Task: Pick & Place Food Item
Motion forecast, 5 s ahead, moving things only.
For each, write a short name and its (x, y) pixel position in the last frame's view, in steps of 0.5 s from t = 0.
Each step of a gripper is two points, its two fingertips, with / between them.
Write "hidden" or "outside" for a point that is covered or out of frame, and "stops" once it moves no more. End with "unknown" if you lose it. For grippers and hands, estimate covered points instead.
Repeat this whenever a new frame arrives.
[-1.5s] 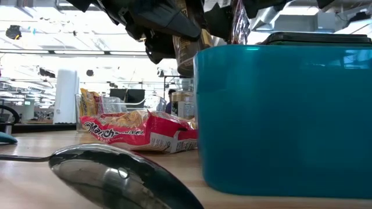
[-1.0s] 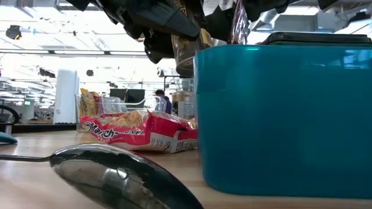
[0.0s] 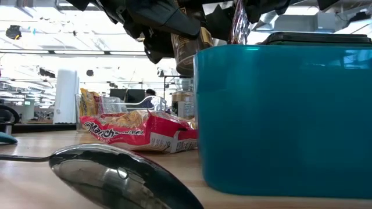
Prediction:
jar with yellow lid: (188, 30) (188, 31) (188, 31) (189, 33) (201, 28) (224, 13) (315, 8) (353, 8) (348, 15) (345, 29) (344, 44)
robot's left gripper: (198, 57)/(197, 38) (198, 57)/(197, 38) (198, 59)/(196, 36) (194, 59)/(191, 35) (191, 63)/(187, 40) (190, 64)/(186, 42) (190, 65)/(187, 43) stops
robot's right gripper: (177, 11)/(181, 34) (177, 11)/(181, 34) (177, 11)/(181, 34) (179, 15)/(182, 38) (184, 15)/(187, 36) outside/(210, 12) outside outside outside/(324, 15) outside/(317, 19) (325, 24)/(316, 47)

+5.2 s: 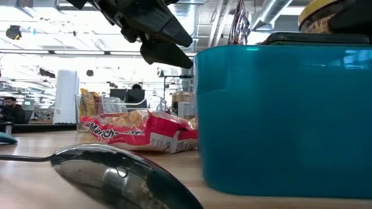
jar with yellow lid: (344, 50) (346, 59) (345, 67) (338, 73) (338, 74) (347, 73) (357, 71) (355, 70) (356, 69) (360, 68) (362, 69)
shiny brown snack bag: (239, 61) (239, 61) (238, 61) (233, 62) (234, 62) (238, 62) (241, 63) (241, 64) (243, 61) (247, 61) (249, 62)
robot's right gripper: (326, 37)/(316, 58) (333, 56)/(320, 72) (330, 65)/(318, 79) (318, 80)/(308, 93) (317, 90)/(307, 100) (319, 93)/(308, 103) (330, 101)/(314, 110) (330, 101)/(316, 112) (331, 102)/(316, 113) (343, 102)/(315, 113) (335, 77)/(311, 94)

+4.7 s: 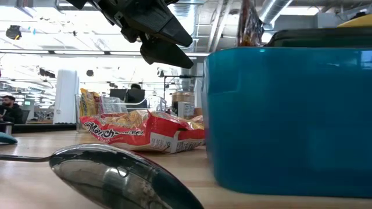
robot's left gripper: (190, 65)/(189, 45) (190, 65)/(189, 45) (190, 65)/(189, 45) (167, 65)/(168, 45) (107, 99)/(108, 91) (67, 124)/(70, 120) (61, 135)/(60, 128) (88, 95)/(92, 71) (81, 112)/(93, 82) (81, 129)/(94, 95) (86, 139)/(100, 105)
robot's right gripper: (339, 95)/(312, 108) (334, 52)/(311, 77) outside/(310, 34) outside/(311, 22) outside/(310, 24) outside/(309, 23) outside/(309, 23) outside/(303, 23) outside/(287, 29) (281, 3)/(279, 33) (277, 6)/(276, 35)

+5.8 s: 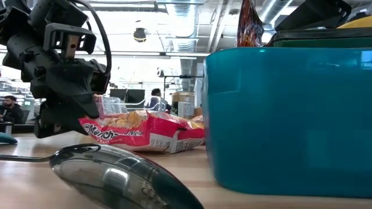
red ramen packet: (142, 132) (143, 132) (143, 132) (142, 132) (144, 132) (139, 112) (126, 75) (126, 54) (137, 46) (139, 53) (141, 72)
robot's left gripper: (90, 132)/(95, 117) (94, 127)/(95, 123) (97, 125)/(97, 125) (91, 125)/(91, 125) (94, 125)/(94, 125) (109, 101)/(109, 101) (123, 53)/(123, 53) outside outside (140, 26)/(140, 26) (143, 47)/(143, 47)
robot's right gripper: (277, 6)/(276, 35) (277, 6)/(276, 35) (276, 5)/(275, 34) (277, 6)/(275, 35) (276, 6)/(275, 35) (275, 7)/(274, 35) (275, 7)/(274, 35) (273, 7)/(273, 35) (268, 8)/(270, 33) (255, 19)/(260, 38) (245, 30)/(252, 44)

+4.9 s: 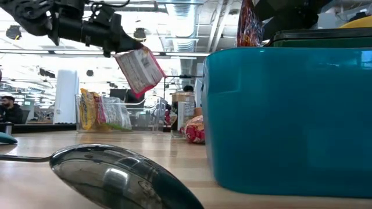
red ramen packet: (139, 71) (147, 75) (141, 79) (131, 90) (132, 102) (133, 106) stops
robot's left gripper: (142, 44)/(142, 44) (148, 51)/(148, 51) (144, 56)/(144, 56) (135, 67)/(135, 67) (134, 79)/(134, 79) (132, 82)/(132, 82) (129, 82)/(129, 82) (129, 84)/(129, 84) (127, 86)/(127, 86) (124, 87)/(128, 84) (120, 83)/(127, 78)
robot's right gripper: (246, 29)/(253, 43) (244, 33)/(251, 44) (247, 41)/(252, 48) (248, 43)/(253, 49) stops

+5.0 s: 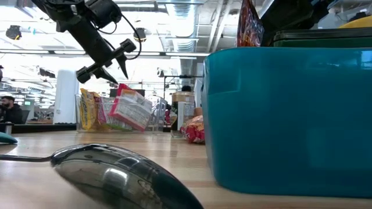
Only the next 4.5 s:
red ramen packet: (131, 107) (135, 118) stops
robot's left gripper: (119, 83)/(127, 77) (128, 60)/(135, 56) (143, 70)/(147, 68) (153, 68)/(156, 65) (158, 53)/(159, 50) (154, 41)/(155, 38) (155, 43)/(155, 41) stops
robot's right gripper: (249, 43)/(254, 50) (250, 44)/(255, 50) (250, 45)/(255, 51) (253, 49)/(257, 53) (262, 61)/(268, 62) (268, 70)/(273, 70) (266, 87)/(274, 86) (264, 89)/(270, 90) (252, 80)/(258, 87) (256, 103)/(261, 110)

